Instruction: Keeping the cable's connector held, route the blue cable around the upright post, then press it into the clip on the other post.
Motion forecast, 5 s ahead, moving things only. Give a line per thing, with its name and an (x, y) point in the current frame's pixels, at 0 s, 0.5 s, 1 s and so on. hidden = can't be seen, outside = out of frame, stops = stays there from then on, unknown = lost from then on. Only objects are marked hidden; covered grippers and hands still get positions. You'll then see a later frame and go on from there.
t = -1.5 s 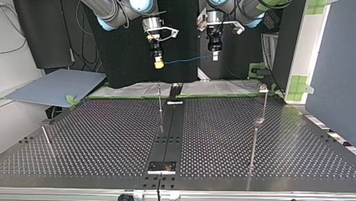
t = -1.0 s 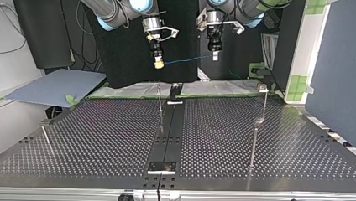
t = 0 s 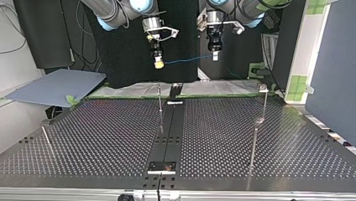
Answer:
robot's right gripper: (159, 64) (159, 64) (159, 64) (159, 64) (159, 64) (159, 64) (159, 58) (160, 55) (160, 55) (153, 64) (157, 72)

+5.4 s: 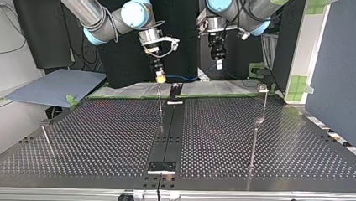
blue cable: (202, 74) (208, 85) (216, 94) (222, 99) (228, 103) (234, 108) (238, 112) (240, 115) (239, 116) (237, 115) (234, 114)
robot's left gripper: (219, 67) (224, 76) (235, 87) (250, 96) (256, 119) (274, 139) (284, 153) (300, 159) (291, 158) (285, 154) (272, 148)
robot's right gripper: (161, 78) (163, 87) (167, 96) (171, 106) (175, 120) (178, 127) (186, 129) (186, 127) (186, 126) (187, 125) (188, 121)

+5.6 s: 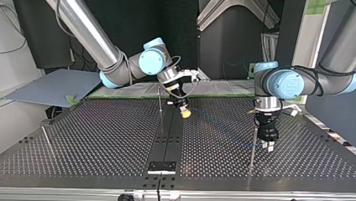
blue cable: (230, 113) (230, 112) (229, 111) (228, 111) (226, 110) (224, 109) (222, 109) (221, 108) (221, 108) stops
robot's left gripper: (268, 147) (267, 147) (261, 146) stops
robot's right gripper: (186, 111) (183, 103) (178, 98) (176, 90) (175, 81) (170, 74) (164, 68) (160, 64) (156, 67) (152, 70) (148, 70)

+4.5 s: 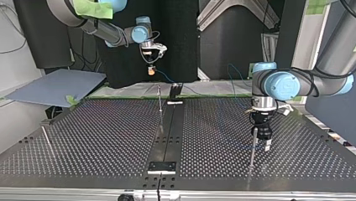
robot's left gripper: (261, 145) (262, 144) (257, 139) (255, 139) (257, 135) (256, 134) (257, 131) (266, 130) (275, 129) (271, 129) (274, 125)
robot's right gripper: (152, 70) (148, 70) (146, 62) stops

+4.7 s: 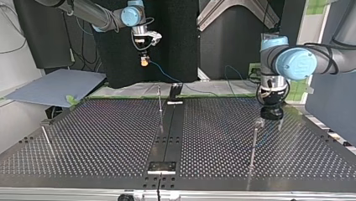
robot's left gripper: (272, 126) (270, 123) (273, 121) (275, 122) (282, 132) (282, 121) (270, 113) stops

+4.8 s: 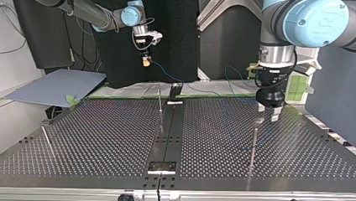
robot's left gripper: (268, 113) (266, 113) (261, 112) (247, 117) (228, 116) (223, 118) (222, 124) (222, 126) (226, 132) (231, 135) (232, 138)

